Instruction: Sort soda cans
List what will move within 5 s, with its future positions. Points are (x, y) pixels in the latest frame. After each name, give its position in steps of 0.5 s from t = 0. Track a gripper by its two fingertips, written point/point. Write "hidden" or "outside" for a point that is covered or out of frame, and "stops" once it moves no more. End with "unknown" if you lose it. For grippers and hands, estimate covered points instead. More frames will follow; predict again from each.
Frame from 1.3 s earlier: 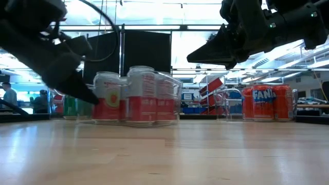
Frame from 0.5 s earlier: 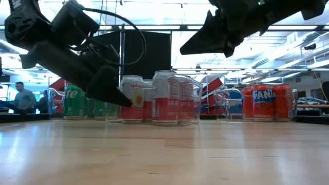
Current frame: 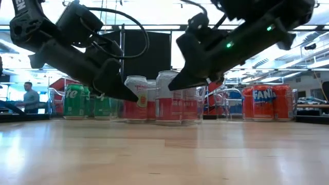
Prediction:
pink and white soda can: (136, 99) (138, 100) (139, 100) (141, 100) (143, 101) (148, 102) (151, 102) (153, 103) (155, 103) stops
pink and white soda can: (169, 98) (172, 98) (174, 99) (176, 100) (177, 101) (178, 102) (181, 102) (183, 103) (185, 103) stops
pink and white soda can: (150, 101) (150, 101) (150, 102) (150, 102) (151, 103) (155, 103) (158, 103) stops
clear plastic bin: (158, 104) (158, 104) (157, 105) (157, 105) (158, 105) (162, 105) (165, 105) (167, 105) stops
green Sprite can: (75, 102) (75, 102) (75, 102) (75, 102) (75, 102) (76, 102) (77, 102) (77, 102) (78, 102) (78, 102) (83, 102)
green Sprite can: (105, 102) (105, 102) (105, 102) (105, 102) (105, 102) (106, 102) (107, 102) (109, 102) (110, 102) (111, 102) (114, 102)
green Sprite can: (81, 103) (81, 103) (81, 103) (81, 103) (81, 103) (82, 103) (82, 103) (82, 103) (82, 103) (82, 103) (88, 103)
green Sprite can: (111, 103) (111, 103) (111, 103) (111, 103) (111, 103) (111, 103) (111, 103) (112, 103) (112, 103) (112, 103) (117, 103)
clear plastic bin: (88, 105) (88, 105) (88, 105) (88, 105) (88, 105) (89, 105) (89, 105) (90, 105) (91, 105) (92, 105) (96, 105)
robot's left gripper: (138, 100)/(138, 100) (132, 101)/(132, 101) (123, 94)/(123, 94) (125, 96)/(125, 96) (128, 95)/(128, 95) (135, 99)/(135, 99) (146, 101)/(146, 101) (142, 92)/(142, 92) (78, 99)/(78, 99) (44, 113)/(44, 113) (56, 115)/(56, 115)
robot's right gripper: (170, 88)/(170, 88) (179, 97)/(179, 97) (167, 82)/(167, 82) (174, 93)/(174, 93) (180, 97)/(180, 97) (183, 99)/(183, 99) (194, 105)/(194, 105) (201, 106)/(201, 106) (195, 84)/(195, 84) (192, 79)/(192, 79) (191, 78)/(191, 78)

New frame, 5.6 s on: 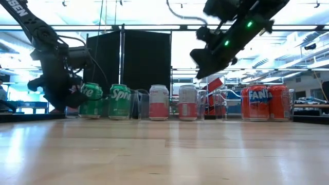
pink and white soda can: (158, 103) (160, 103) (169, 103) stops
pink and white soda can: (188, 103) (190, 103) (199, 103) stops
pink and white soda can: (161, 104) (163, 104) (170, 104) stops
pink and white soda can: (189, 104) (191, 104) (199, 104) stops
clear plastic bin: (171, 105) (174, 105) (182, 105) stops
green Sprite can: (90, 101) (93, 102) (101, 102) stops
green Sprite can: (119, 102) (121, 102) (130, 102) stops
green Sprite can: (94, 102) (97, 103) (105, 103) stops
green Sprite can: (125, 103) (126, 103) (134, 103) stops
clear plastic bin: (102, 104) (104, 104) (112, 105) stops
robot's left gripper: (63, 111)/(63, 111) (66, 101)/(66, 101) (84, 82)/(85, 82) (94, 88)/(94, 88) (103, 61)/(103, 61) (102, 60)/(102, 60) (95, 54)/(95, 54) (89, 53)/(89, 53) (89, 43)/(89, 43) (91, 51)/(91, 51) (91, 54)/(91, 54)
robot's right gripper: (196, 79)/(196, 79) (217, 69)/(217, 69) (237, 92)/(237, 92) (232, 90)/(232, 90) (231, 87)/(231, 87) (247, 71)/(247, 71) (254, 53)/(254, 53) (258, 65)/(258, 65) (251, 52)/(251, 52) (249, 58)/(249, 58) (249, 58)/(249, 58)

